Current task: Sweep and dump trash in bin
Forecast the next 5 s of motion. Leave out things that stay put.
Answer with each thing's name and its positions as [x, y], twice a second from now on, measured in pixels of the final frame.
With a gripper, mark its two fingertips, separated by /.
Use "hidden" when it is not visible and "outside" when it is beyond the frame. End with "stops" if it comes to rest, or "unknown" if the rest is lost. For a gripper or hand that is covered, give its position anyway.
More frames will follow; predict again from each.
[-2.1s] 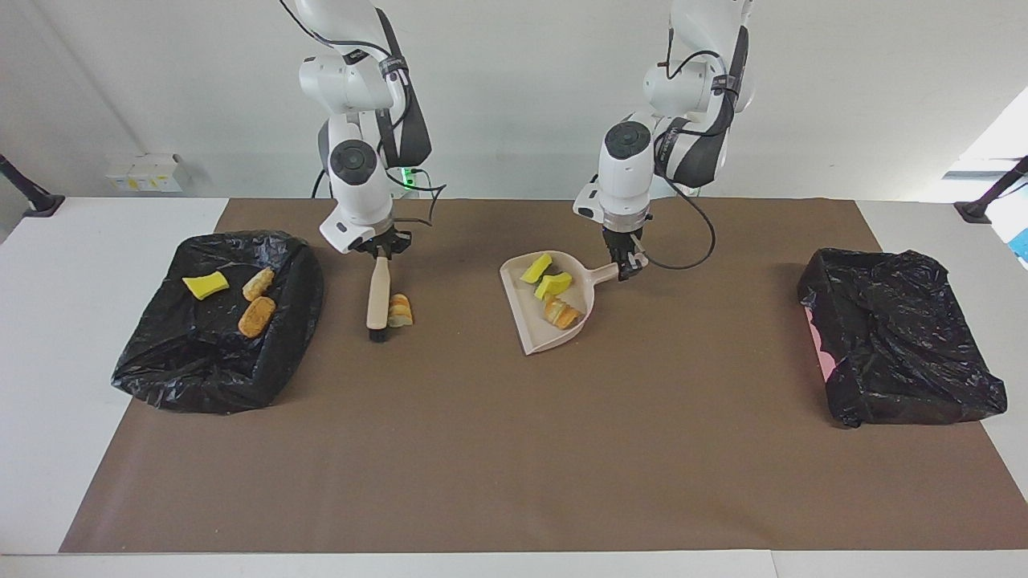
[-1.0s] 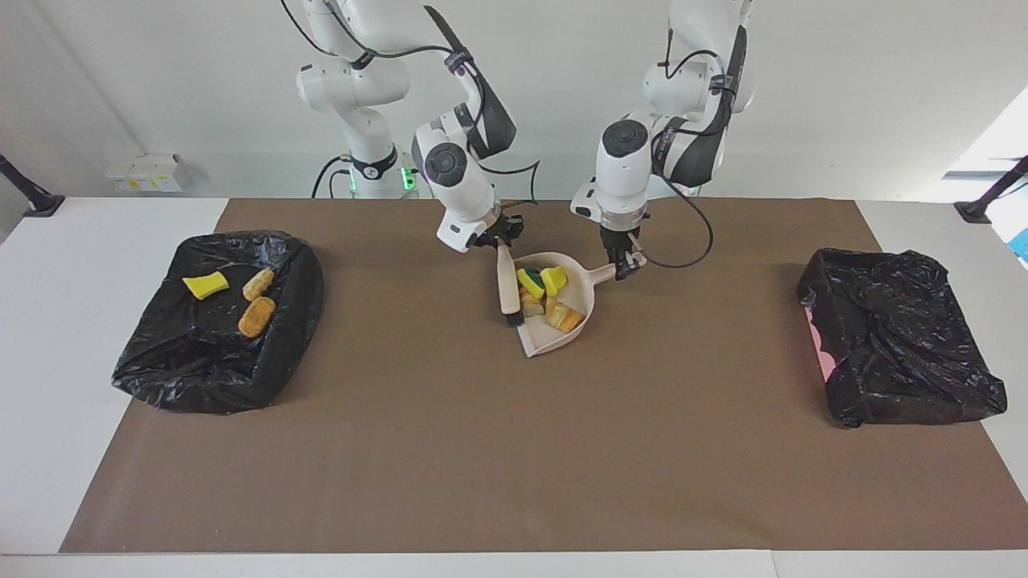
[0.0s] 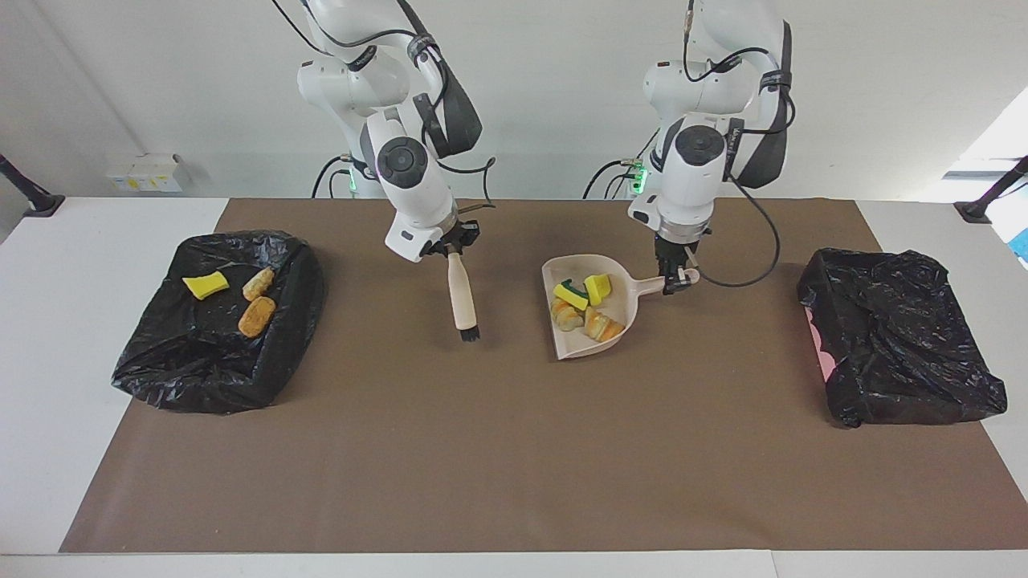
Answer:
beige hand brush: [461, 291] [495, 272] [533, 259] [558, 253] [562, 248] stops
beige dustpan: [596, 302] [703, 292] [830, 286] [930, 287] [960, 291] [976, 284] [982, 274] [939, 271] [847, 298] [750, 333] [661, 371]
small bread roll: [565, 315] [676, 302] [803, 296] [902, 299] [918, 311] [893, 325] [893, 326] [893, 326] hidden [893, 326] [893, 326]
striped croissant piece: [601, 326] [718, 318] [854, 310] [960, 308] [976, 314] [942, 316] [922, 325] stops
yellow and green sponge: [570, 294] [680, 282] [806, 275] [902, 276] [914, 285] [891, 288] [893, 291] [891, 291] hidden [891, 291] [891, 291]
yellow sponge piece: [598, 287] [706, 277] [829, 269] [926, 267] [939, 275] [905, 282] [910, 285] [901, 284] hidden [901, 284] [901, 284]
robot's left gripper: [665, 282]/[670, 293] [771, 271]/[779, 283] [911, 251]/[925, 262] outside outside outside outside outside [910, 235]/[927, 246] [777, 263]/[794, 270] [663, 296]/[680, 299]
robot's right gripper: [448, 254]/[460, 252] [483, 240]/[494, 238] [526, 228]/[537, 227] [547, 228]/[563, 228] [528, 232]/[568, 230] [472, 246]/[517, 246] [380, 266]/[429, 262] [292, 267]/[347, 261] [259, 252]/[315, 250] [230, 228]/[289, 227] [222, 203]/[281, 204]

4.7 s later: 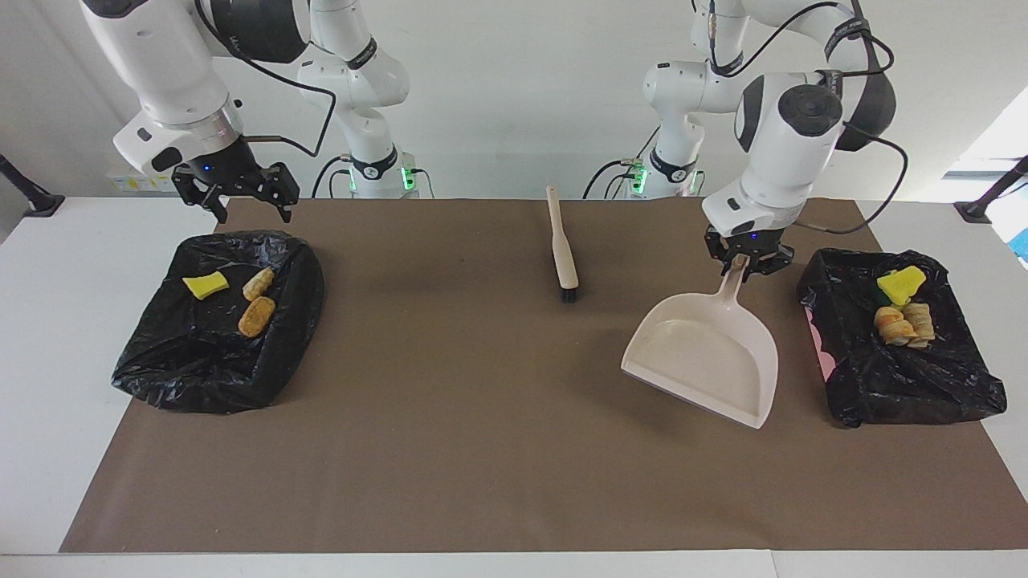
beige dustpan: [707, 348] [626, 388] [609, 423] [591, 432] [584, 425] stops
robot's left gripper: [725, 274]/[742, 279] [620, 311]/[636, 313] [589, 343]/[605, 343] [573, 359]/[588, 358] [566, 352]/[582, 351] [562, 337]/[602, 337] [652, 289]/[706, 295] [767, 217]/[827, 222] [810, 172]/[872, 177] [801, 172]/[864, 180] [799, 166]/[861, 174]
robot's right gripper: [226, 219]/[286, 218] [228, 203]/[287, 202] [233, 198]/[290, 196] [233, 198]/[291, 196] [215, 198]/[273, 199] stops

